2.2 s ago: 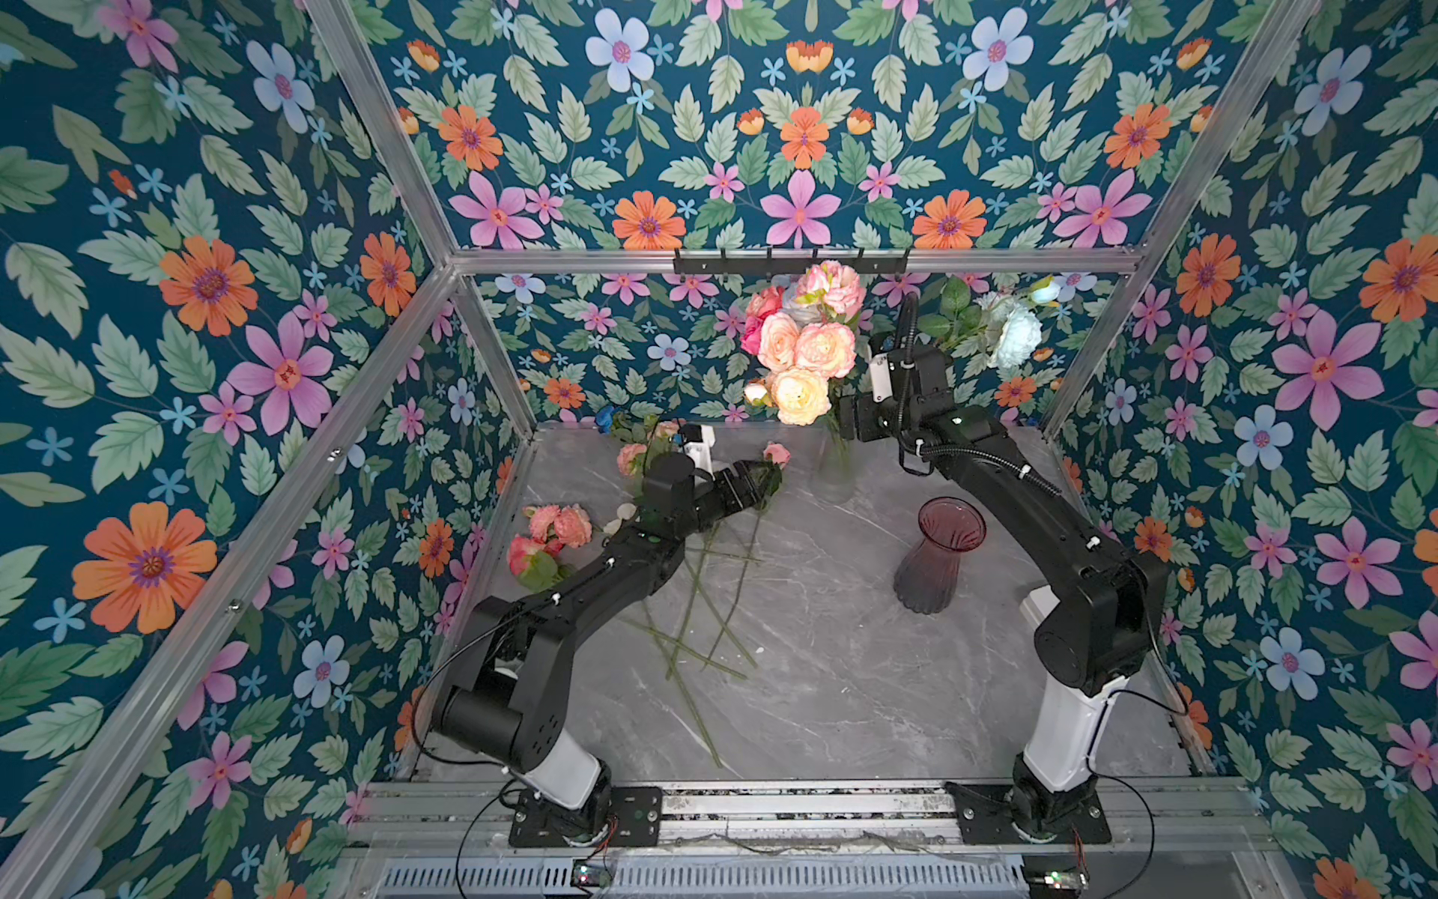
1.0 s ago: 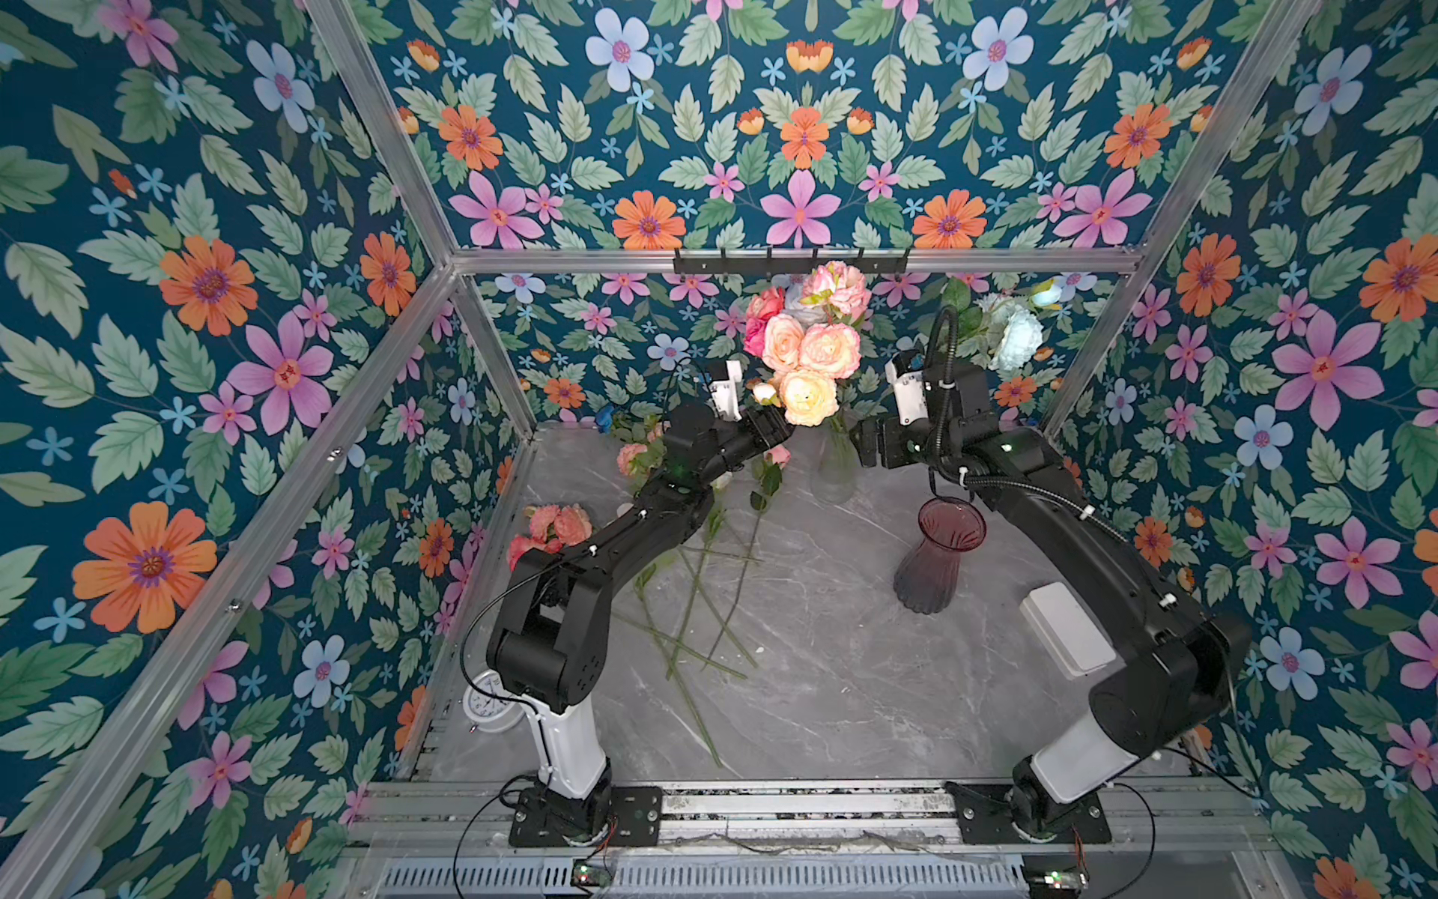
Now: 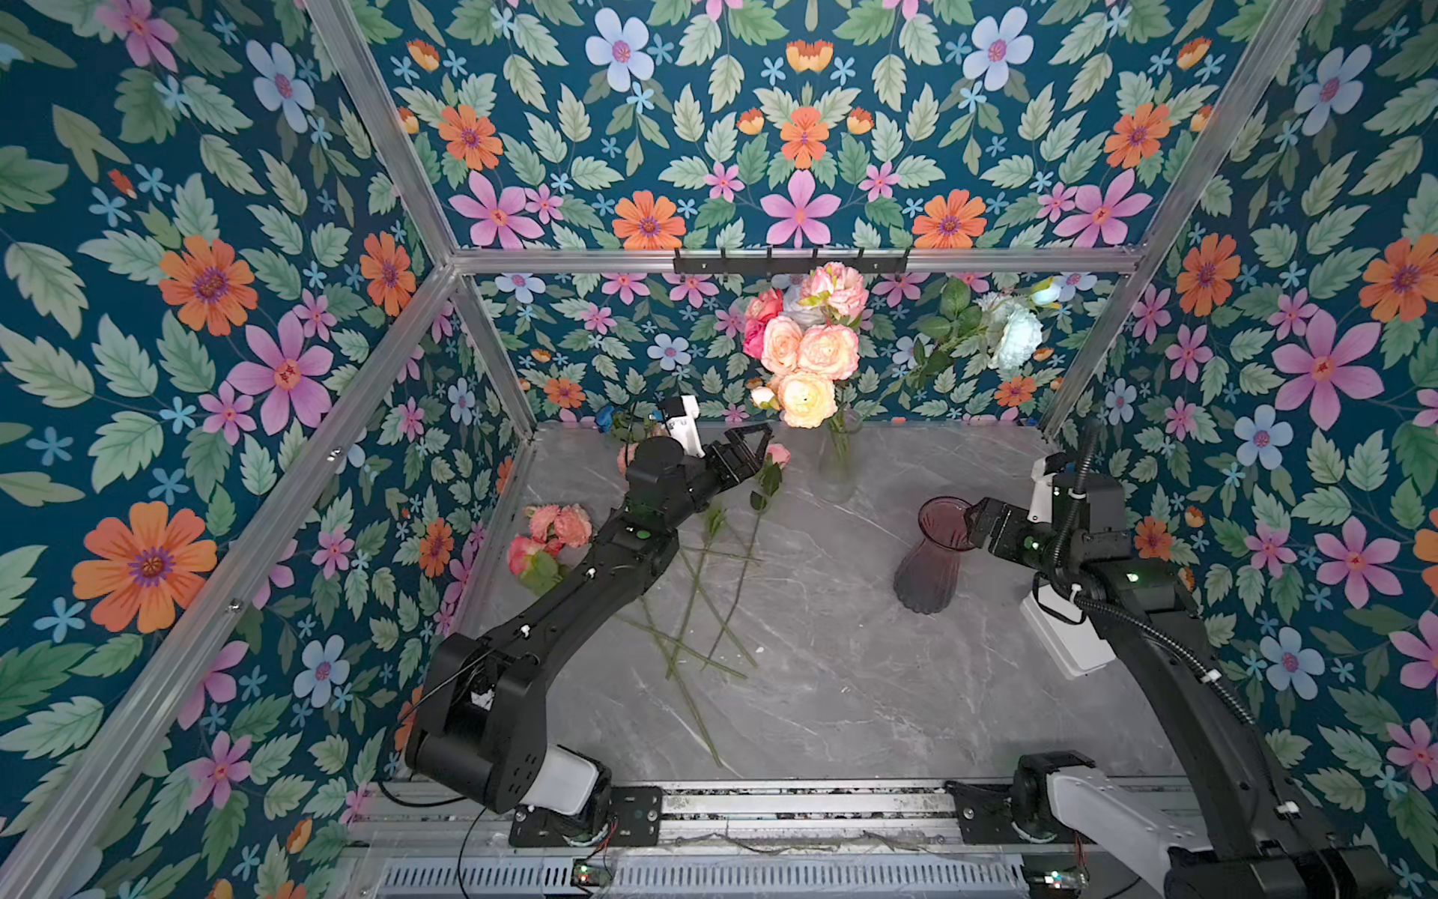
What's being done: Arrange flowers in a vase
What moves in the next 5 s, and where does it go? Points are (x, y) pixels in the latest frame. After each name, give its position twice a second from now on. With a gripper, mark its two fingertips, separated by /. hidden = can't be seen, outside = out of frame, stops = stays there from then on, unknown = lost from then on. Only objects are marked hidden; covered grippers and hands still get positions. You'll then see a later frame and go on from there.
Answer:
dark red glass vase: (937, 555) (937, 555) (937, 555) (873, 563) (817, 577) stops
coral pink rose: (593, 598) (593, 598) (593, 598) (593, 598) (593, 598) (593, 598) (593, 598) (574, 559) (651, 437) (775, 352) (818, 315)
robot's left gripper: (736, 444)/(767, 427) (711, 488)/(743, 474) (676, 538)/(714, 520) (657, 550)/(698, 531) (623, 579)/(657, 554) (624, 571)/(647, 547) (611, 621)/(632, 596) (609, 607)/(611, 605) (635, 498)/(637, 496) (789, 425)/(793, 426) (813, 425)/(817, 426)
robot's right gripper: (967, 509)/(1022, 527) (979, 493)/(1006, 524) (958, 540)/(977, 569) (889, 549)/(908, 572) (832, 559)/(855, 575) (886, 555)/(916, 567) (893, 557)/(925, 568) (901, 556)/(933, 567) (902, 546)/(935, 557) stops

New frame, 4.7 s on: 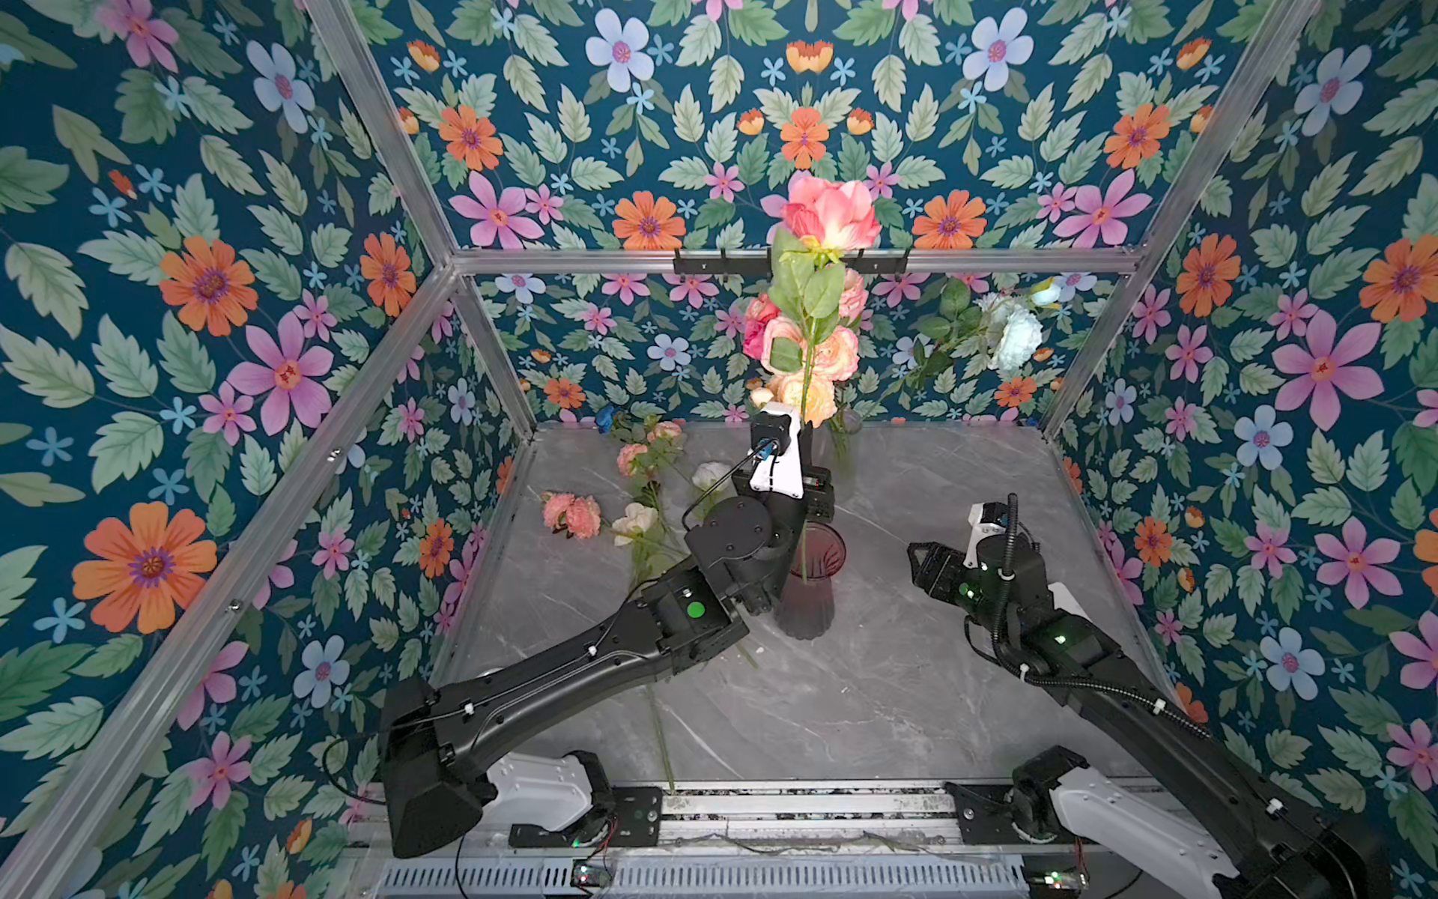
coral pink rose: (816, 333) (820, 303) (820, 400) (790, 477) (743, 517) (715, 532) (720, 502) (732, 471) (739, 456) stops
pale blush rose: (645, 611) (645, 611) (645, 611) (645, 611) (645, 611) (645, 611) (645, 611) (645, 611) (645, 611) (635, 593) (638, 546)
pink flower spray with bud: (607, 557) (607, 557) (607, 557) (607, 557) (607, 557) (607, 557) (607, 557) (607, 557) (607, 557) (597, 578) (597, 613)
robot's left gripper: (807, 424)/(811, 425) (815, 400)/(819, 401) (814, 458)/(817, 459) (747, 486)/(804, 489) (709, 517)/(772, 520) (670, 525)/(730, 522) (661, 533)/(717, 528) (616, 599)/(661, 575) (620, 658)/(652, 639) (632, 621)/(635, 619) (623, 578)/(625, 577)
robot's right gripper: (909, 544)/(942, 556) (912, 544)/(945, 554) (913, 544)/(947, 554) (908, 540)/(947, 551) (867, 538)/(905, 536) (762, 559)/(793, 517) (742, 525)/(779, 491) (761, 497)/(804, 475) (766, 500)/(812, 477) (808, 499)/(860, 473) (833, 497)/(887, 473)

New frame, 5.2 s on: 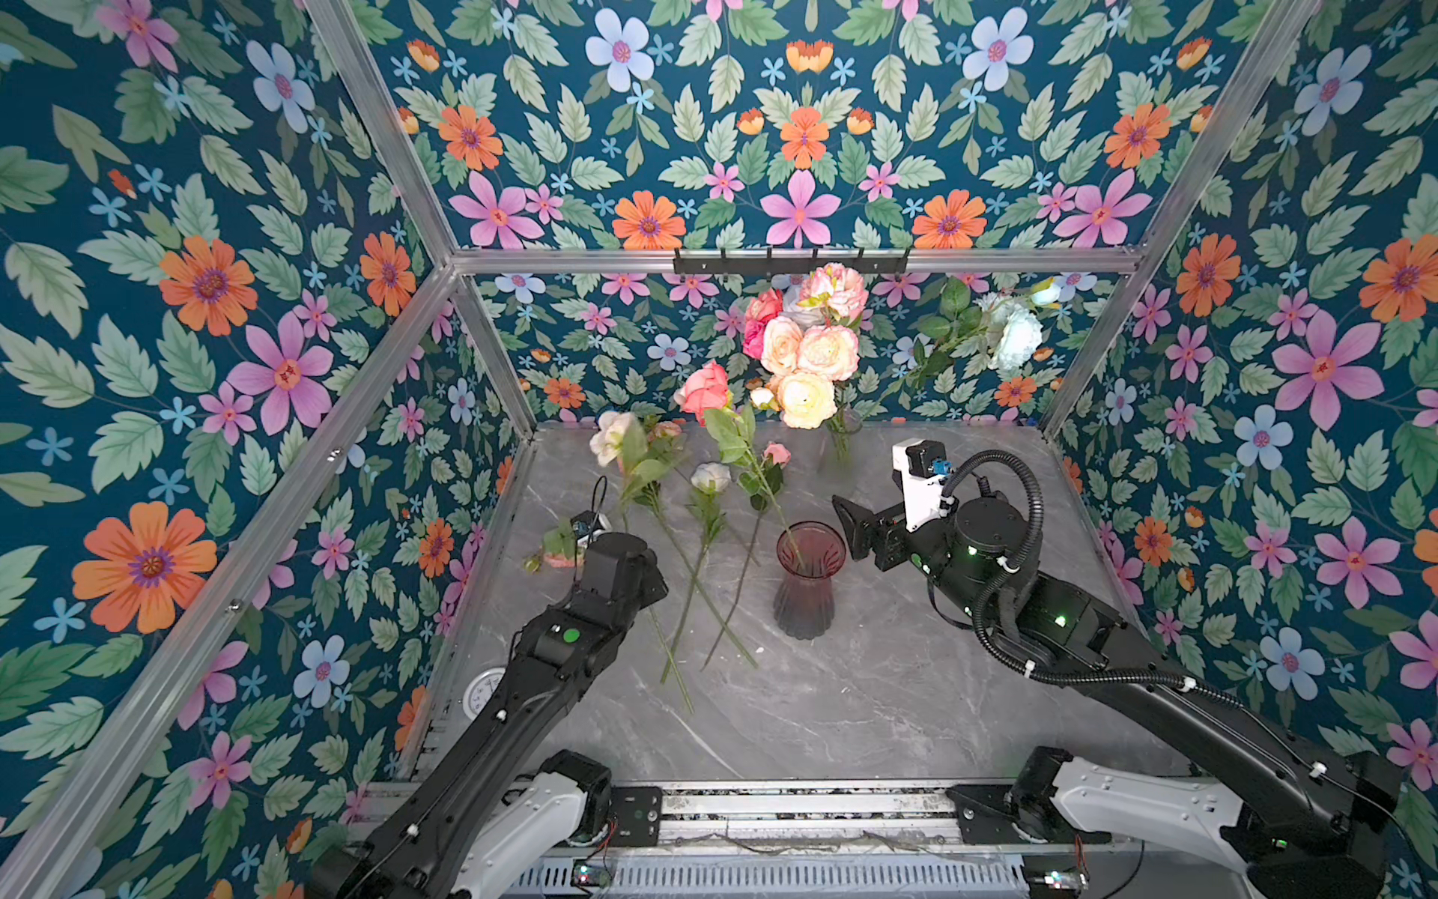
pale blush rose: (643, 526) (578, 405) (706, 300) (809, 358) (902, 408) (917, 387) (895, 379) (825, 428) (759, 456) (749, 456) (740, 461)
pink flower spray with bud: (600, 625) (593, 632) (593, 632) (593, 632) (593, 632) (593, 632) (593, 632) (593, 632) (593, 632) (593, 632) (580, 574)
robot's left gripper: (639, 567)/(641, 566) (609, 492)/(612, 491) (714, 446)/(717, 447) (789, 520)/(790, 523) (736, 491)/(779, 529) (610, 515)/(668, 510) (598, 526)/(657, 516) (601, 542)/(659, 527) (607, 561)/(665, 534) (590, 668)/(623, 634) (594, 647)/(604, 638)
robot's right gripper: (836, 496)/(890, 472) (839, 496)/(894, 473) (789, 486)/(829, 438) (786, 489)/(812, 444) (847, 464)/(848, 462) (879, 406)/(880, 405) (854, 382)/(855, 382) (815, 471)/(836, 457) (840, 506)/(883, 485) (889, 520)/(931, 501) (897, 521)/(940, 502)

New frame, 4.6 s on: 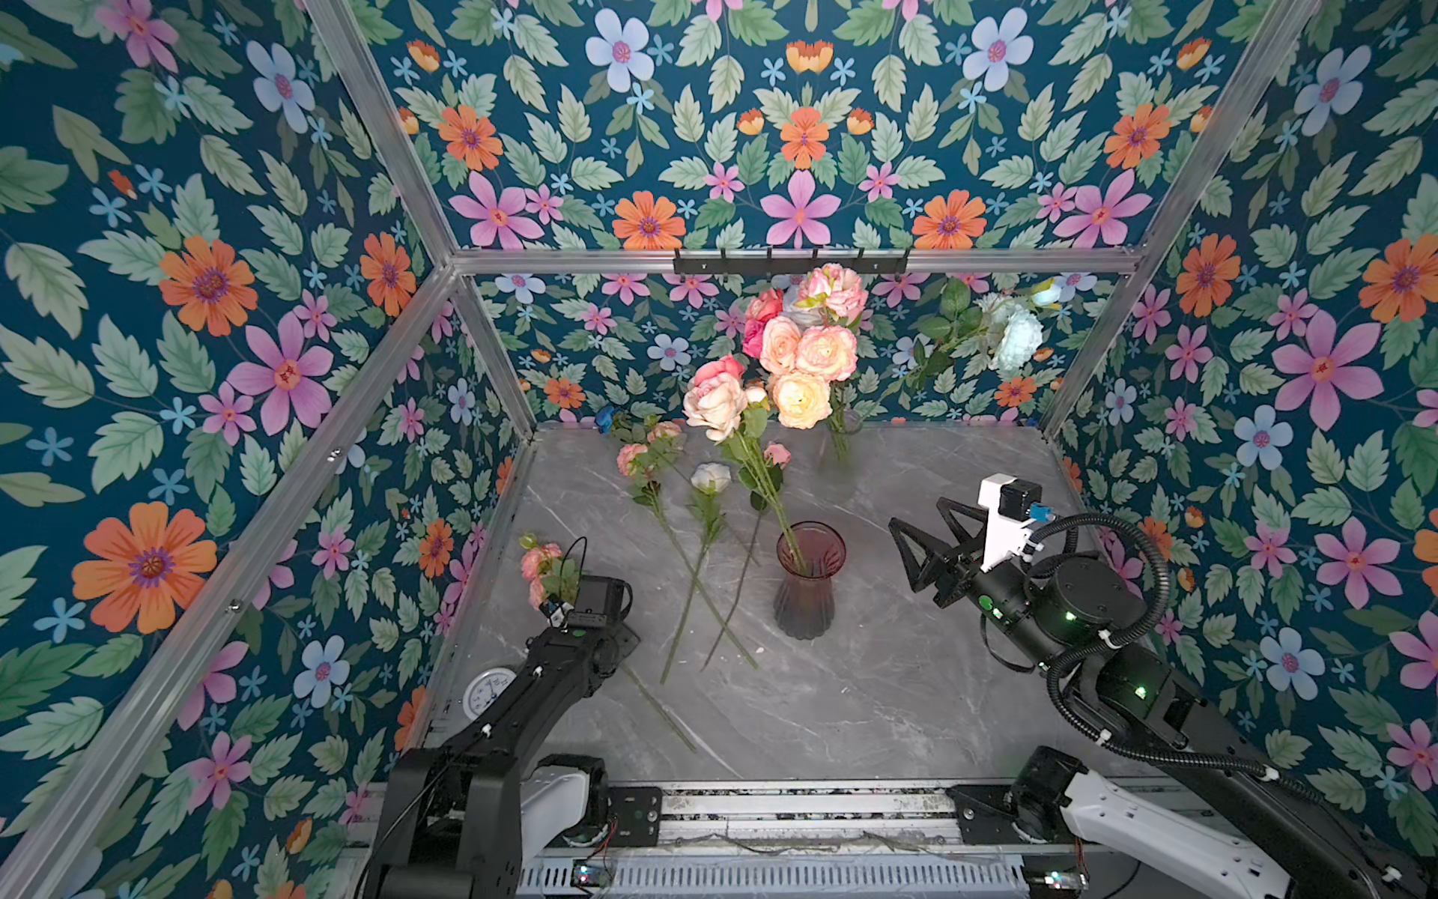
pink flower spray with bud: (593, 632) (575, 553) (557, 474) (631, 442) (671, 452) (773, 411) (887, 364) (840, 425) (848, 463) stops
robot's left gripper: (594, 668)/(621, 639) (599, 640)/(600, 640) (586, 519)/(589, 518) (653, 522)/(655, 524) (687, 556)/(688, 559) (621, 517)/(663, 533) (598, 548)/(645, 537) (613, 563)/(655, 542) (638, 554)/(671, 531) (652, 528)/(680, 513) (656, 534)/(659, 533)
robot's right gripper: (894, 519)/(937, 500) (894, 520)/(937, 501) (887, 508)/(930, 488) (718, 518)/(757, 470) (643, 507)/(663, 482) (782, 466)/(783, 464) (853, 379)/(855, 378) (809, 457)/(831, 444) (842, 499)/(888, 478) (902, 507)/(948, 490) (927, 516)/(974, 500)

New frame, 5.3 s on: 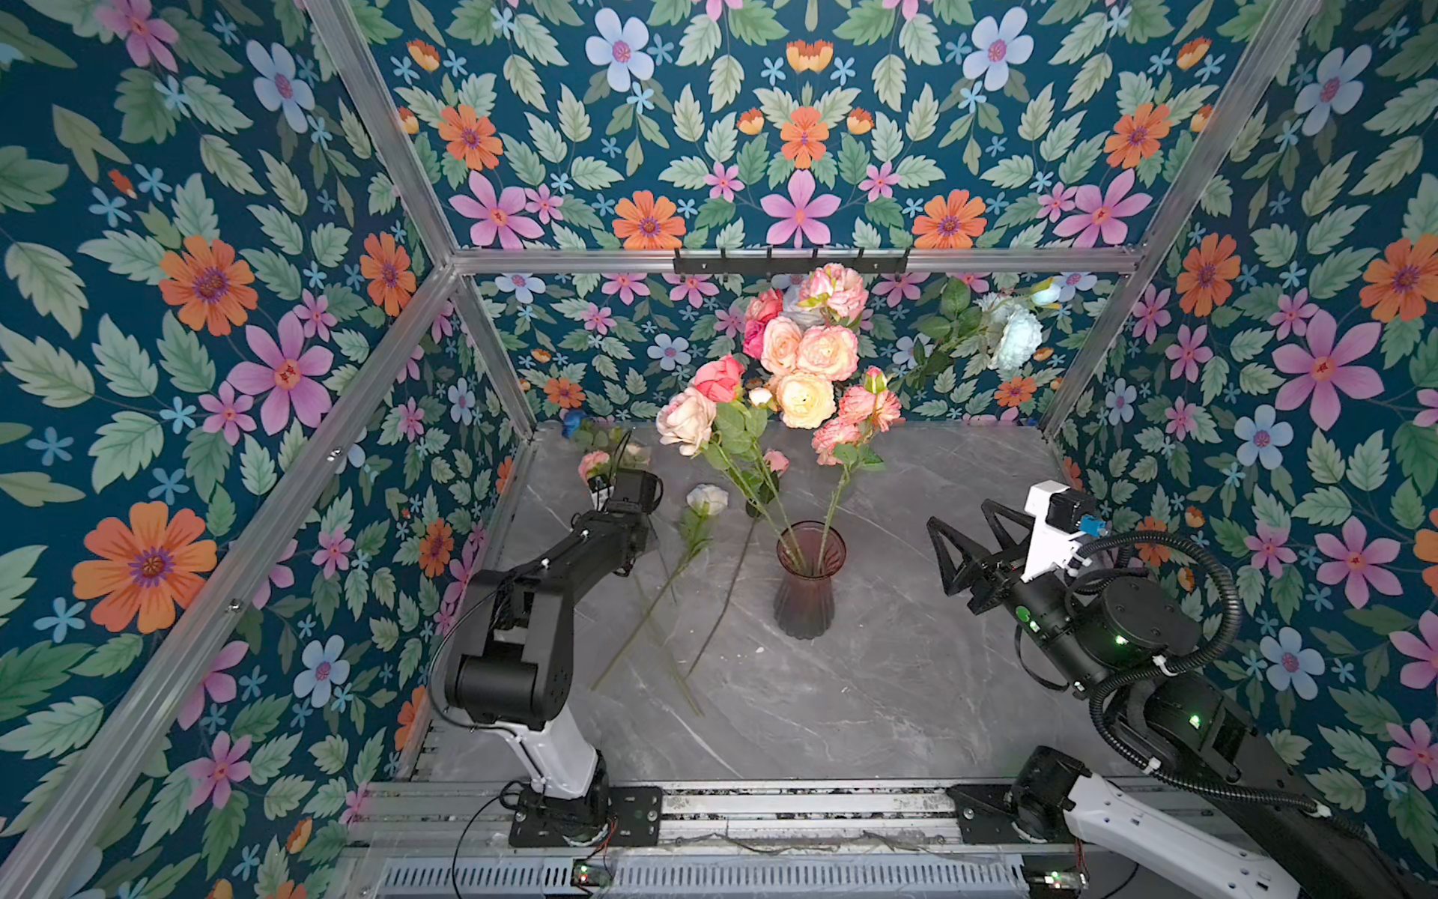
large peach peony stem with bud: (631, 535) (578, 449) (510, 330) (623, 361) (693, 407) (756, 420) (855, 393) (944, 325) (956, 290) (870, 356) (764, 413)
white rose: (674, 564) (701, 587) stops
robot's left gripper: (619, 544)/(622, 543) (581, 502)/(584, 500) (540, 422)/(544, 420) (633, 467)/(636, 468) (694, 511)/(695, 514) (711, 527)/(711, 535) (600, 498)/(653, 491) (589, 532)/(643, 516) (596, 532)/(649, 515) (598, 530)/(651, 514) (614, 538)/(663, 520)
robot's right gripper: (931, 518)/(980, 502) (926, 518)/(974, 501) (924, 513)/(971, 494) (849, 526)/(882, 481) (706, 516)/(734, 458) (689, 473)/(689, 473) (837, 444)/(839, 441) (897, 368)/(900, 366) (931, 325)/(934, 322) (871, 380)/(874, 378) (832, 473)/(880, 439)

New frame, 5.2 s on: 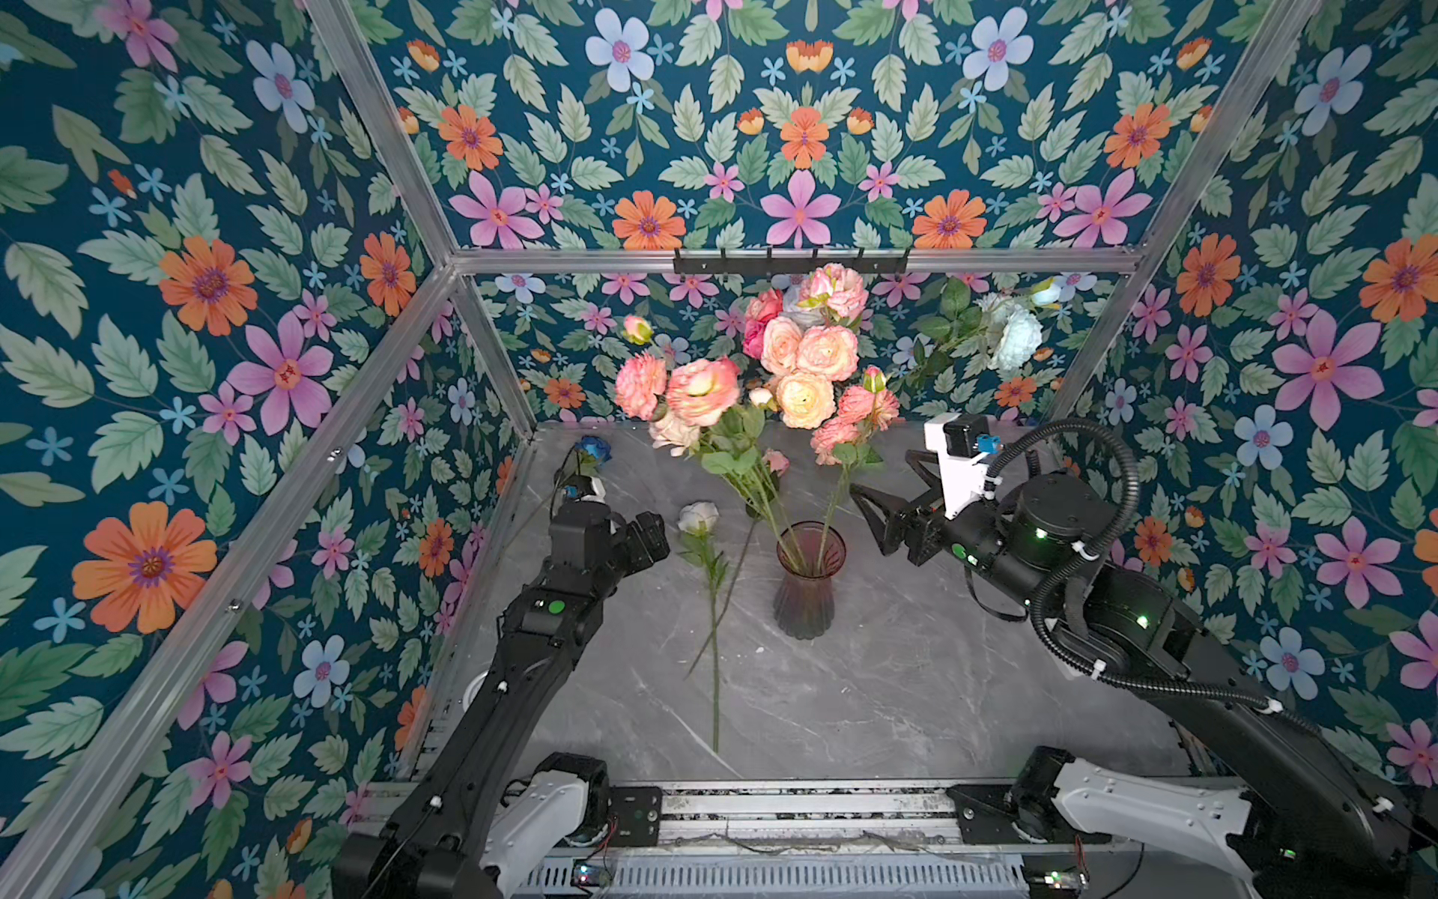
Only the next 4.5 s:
white rose: (708, 593) (708, 593) (682, 588) (652, 557) (618, 551) (624, 534) (682, 499) (715, 499) (799, 477) (896, 449)
robot's left gripper: (616, 538)/(663, 520) (688, 579)/(720, 575) (690, 588)/(696, 588) (649, 544)/(651, 543) (681, 570)/(684, 571) (623, 560)/(626, 560) (732, 539)/(733, 541) (742, 550)/(743, 553) (751, 552)/(752, 555) (676, 510)/(711, 557)
robot's right gripper: (855, 483)/(905, 453) (912, 498)/(964, 472) (935, 505)/(989, 481) (925, 506)/(978, 482) (876, 519)/(921, 491) (862, 511)/(904, 485) (775, 531)/(801, 485) (723, 529)/(734, 479) (720, 518)/(729, 484) (868, 466)/(868, 465)

